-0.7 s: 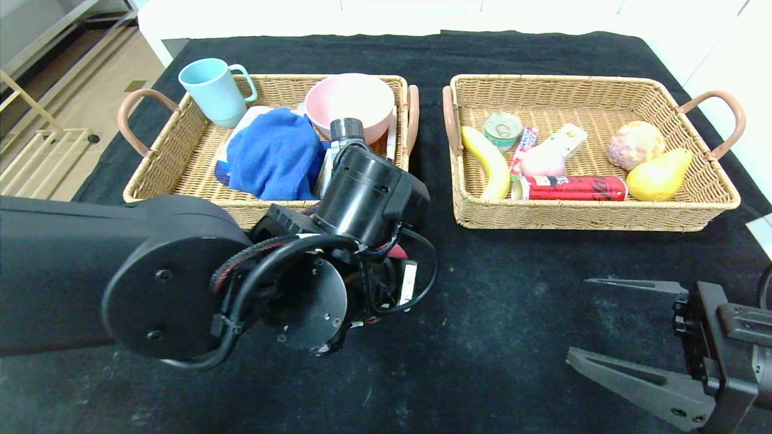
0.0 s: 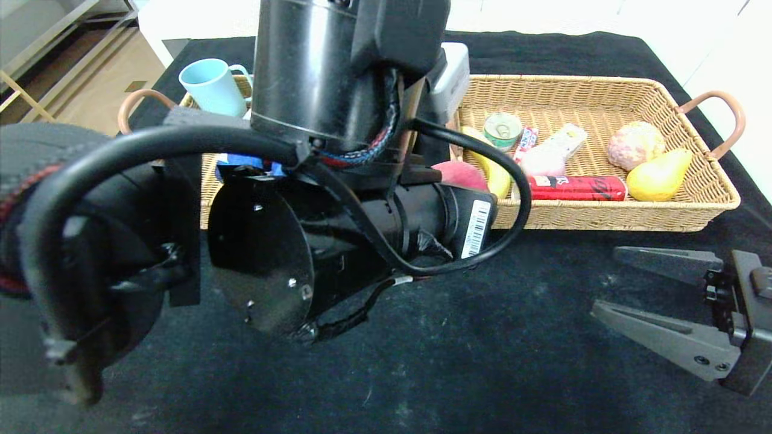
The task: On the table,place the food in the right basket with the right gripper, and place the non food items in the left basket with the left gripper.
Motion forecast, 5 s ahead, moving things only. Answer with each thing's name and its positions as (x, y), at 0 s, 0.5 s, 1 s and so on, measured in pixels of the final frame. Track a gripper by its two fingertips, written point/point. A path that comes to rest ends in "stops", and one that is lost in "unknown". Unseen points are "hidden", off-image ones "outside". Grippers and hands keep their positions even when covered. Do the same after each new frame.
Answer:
red apple: (456, 192) (475, 176) (495, 161) (508, 149) (508, 143) hidden hidden hidden hidden (491, 174) (491, 174)
left gripper: (442, 171)/(490, 204) (460, 157)/(506, 190) (479, 143)/(522, 176) (492, 133)/(533, 165) (490, 129)/(531, 159) (475, 126)/(531, 165) (471, 125)/(533, 166) (465, 132)/(530, 173) (423, 147)/(493, 183) (354, 162)/(431, 190) (258, 172)/(342, 193)
right gripper: (613, 251)/(592, 306) (627, 242)/(609, 298) (641, 233)/(626, 289) (650, 228)/(636, 285) (648, 231)/(635, 289) (640, 235)/(627, 293) (635, 238)/(621, 295) (634, 240)/(619, 297) (630, 245)/(616, 305) (625, 250)/(612, 314) (621, 255)/(609, 320)

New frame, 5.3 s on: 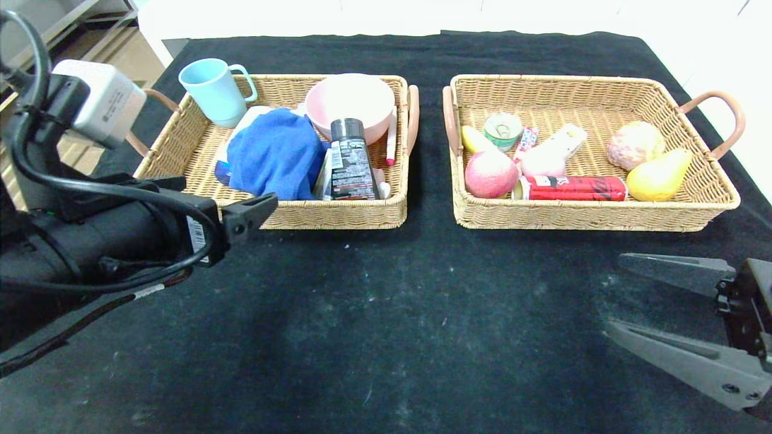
left gripper: (186, 181)/(277, 197) (135, 203)/(232, 212) (49, 218)/(152, 228) outside outside outside outside outside outside outside outside
right gripper: (618, 259)/(606, 325) (628, 258)/(616, 322) (699, 270)/(682, 326) outside outside outside outside outside outside outside outside

